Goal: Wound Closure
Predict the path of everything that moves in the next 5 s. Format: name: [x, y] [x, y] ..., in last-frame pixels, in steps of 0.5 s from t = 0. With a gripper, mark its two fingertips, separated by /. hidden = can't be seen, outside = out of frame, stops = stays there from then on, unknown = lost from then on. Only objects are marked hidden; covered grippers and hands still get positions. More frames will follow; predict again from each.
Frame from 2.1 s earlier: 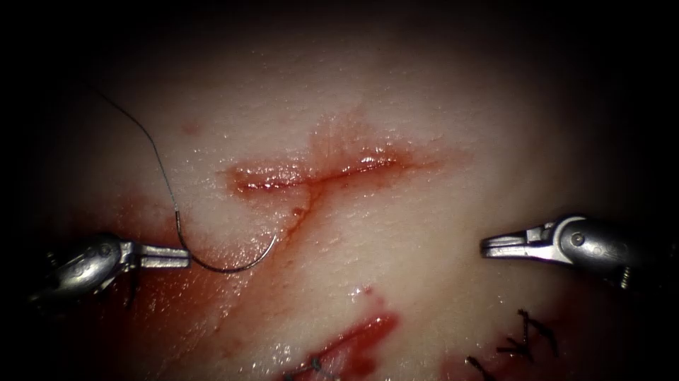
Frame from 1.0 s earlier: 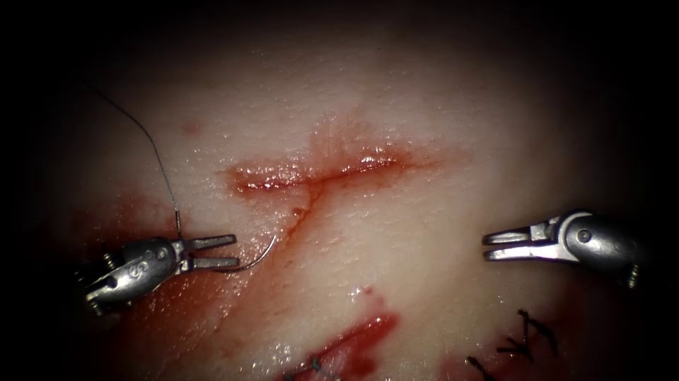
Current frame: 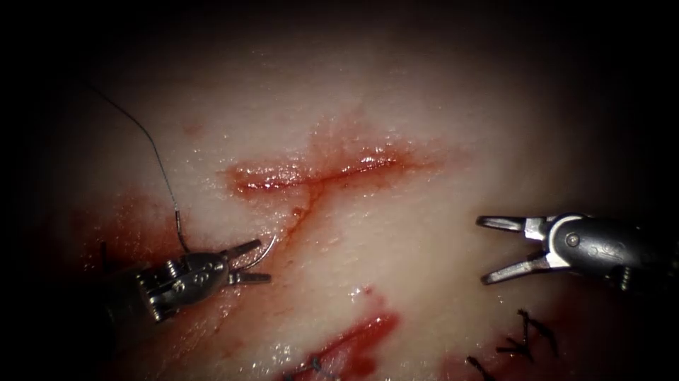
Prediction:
curved suture needle: [220, 254] [221, 240] [224, 222] [248, 201] [266, 201] [278, 221] [270, 222] [262, 223] [256, 224] stops
left gripper: [260, 242]/[271, 278] [265, 252]/[267, 265] [266, 248]/[265, 262] [286, 241]/[284, 256] [304, 247]/[302, 261] [313, 273]/[311, 288] [306, 276]/[304, 291] [299, 278]/[296, 293] [293, 280]/[291, 295] stops
right gripper: [476, 220]/[483, 280] [473, 224]/[478, 284] [468, 214]/[473, 273] [451, 182]/[462, 242] [390, 152]/[402, 200] [331, 146]/[339, 189] [325, 148]/[335, 190] [319, 149]/[330, 191] stops

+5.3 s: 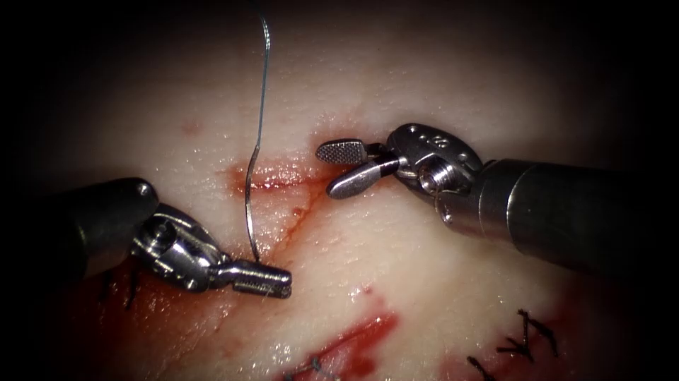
curved suture needle: [254, 220] [254, 220] [255, 217] [267, 221] [276, 223] [283, 225] [279, 221] [278, 188] [275, 170] [274, 153] [267, 144]
left gripper: [291, 277]/[289, 293] [291, 277]/[289, 292] [297, 271]/[297, 286] [308, 276]/[306, 292] [316, 278]/[314, 294] [324, 280]/[323, 296] [281, 250]/[276, 334] [270, 215]/[275, 255] [252, 197]/[261, 219] [259, 188]/[265, 204] [272, 207]/[275, 217]
right gripper: [316, 151]/[328, 192] [309, 158]/[319, 195] [286, 164]/[296, 201] [268, 167]/[278, 196] [256, 184]/[262, 200] [255, 196]/[258, 204] [249, 178]/[252, 191] [254, 138]/[254, 152] [254, 118]/[251, 133] [256, 101]/[252, 116] [247, 97]/[245, 111]

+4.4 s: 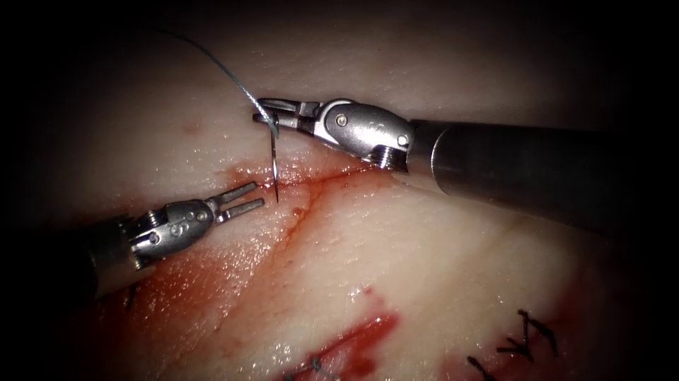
curved suture needle: [275, 156] [268, 143] [263, 147] [261, 149] [260, 149] [261, 146] [262, 143] [259, 141] [260, 138] [269, 129] [273, 131]
left gripper: [256, 184]/[263, 202] [271, 204]/[275, 214] [276, 218]/[278, 228] [272, 219]/[275, 229] [272, 220]/[274, 230] [274, 220]/[277, 229] [277, 219]/[279, 229] [277, 219]/[279, 229] [272, 219]/[275, 229] stops
right gripper: [258, 103]/[254, 117] [248, 96]/[246, 111] [241, 97]/[239, 111] [239, 104]/[237, 117] [238, 108]/[237, 121] [239, 107]/[237, 121] [240, 107]/[237, 121] [236, 112]/[233, 125] [241, 115]/[236, 125] [261, 101]/[255, 110] [269, 99]/[264, 107]

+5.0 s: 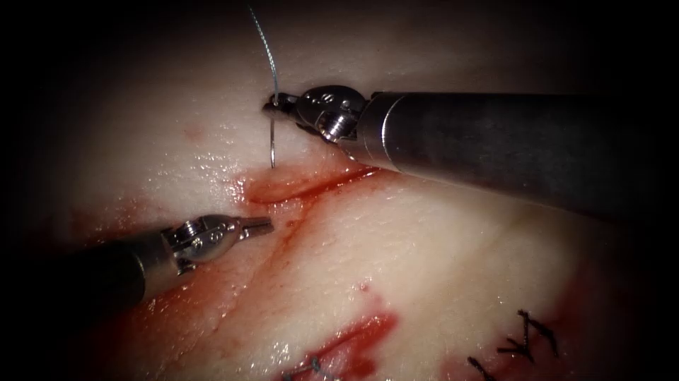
curved suture needle: [273, 131] [272, 149] [271, 167] [271, 167] [268, 169] [269, 169] [268, 166] [267, 165] [270, 179] [274, 189] [277, 191]
right gripper: [269, 99]/[264, 107] [264, 115]/[260, 124] [259, 130]/[256, 142] [263, 111]/[261, 153] [258, 121]/[272, 168] [253, 121]/[267, 168] [245, 122]/[254, 155] [240, 126]/[240, 140] [244, 142]/[242, 154] [250, 150]/[248, 168] [267, 139]/[268, 169]

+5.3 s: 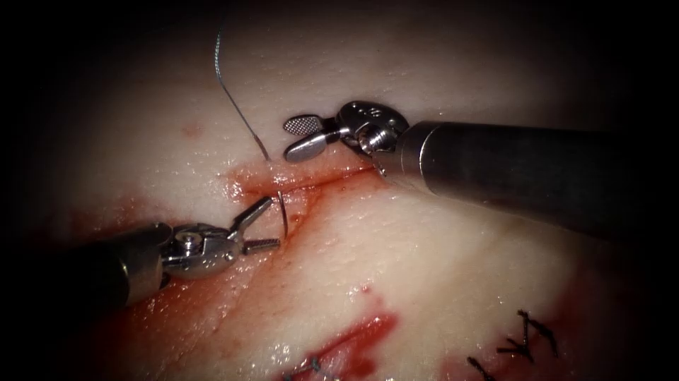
curved suture needle: [277, 187] [276, 182] [279, 192] [286, 217] [294, 237] [284, 187] [275, 139] [281, 139] [292, 149] [302, 160] [303, 164]
left gripper: [269, 198]/[280, 243] [283, 190]/[292, 227] [293, 204]/[301, 230] [303, 236]/[306, 253] [310, 266]/[313, 281] [304, 222]/[307, 237] [299, 176]/[303, 191] [305, 175]/[308, 190] [313, 186]/[316, 199] [321, 196]/[324, 207] [306, 195]/[308, 206]
right gripper: [283, 126]/[285, 157] [283, 125]/[285, 157] [288, 126]/[290, 151] [297, 129]/[296, 142] [298, 128]/[299, 150] [299, 114]/[299, 141] [308, 113]/[306, 133] [306, 125]/[305, 140] [295, 137]/[293, 148] [283, 149]/[281, 157] [284, 146]/[282, 154]

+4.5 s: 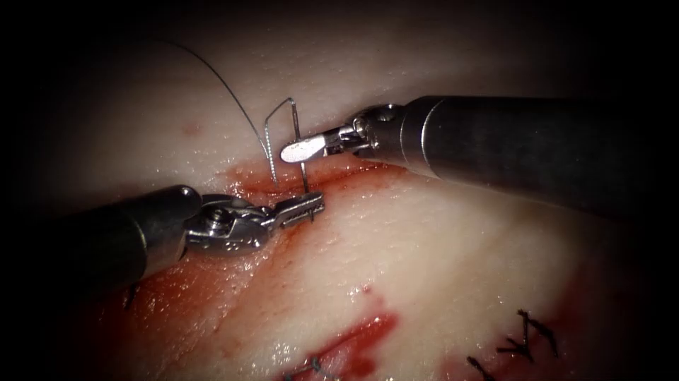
curved suture needle: [302, 160] [303, 164] [305, 168] [304, 172] [297, 176] [290, 180] [283, 176] [280, 165] [273, 163] stops
left gripper: [321, 196]/[324, 207] [306, 195]/[308, 206] [291, 194]/[292, 204] [280, 192]/[280, 202] [284, 185]/[284, 193] [278, 186]/[278, 195] [273, 187]/[271, 201] [269, 189]/[263, 210] [268, 190]/[261, 211] [268, 190]/[261, 211] [271, 207]/[267, 223]
right gripper: [283, 149]/[281, 157] [284, 146]/[282, 154] [284, 142]/[282, 152] [283, 140]/[281, 151] [275, 143]/[274, 154] [268, 140]/[267, 153] [263, 130]/[262, 144] [263, 114]/[261, 129] [254, 117]/[250, 131] [253, 117]/[248, 131] [246, 122]/[242, 136]

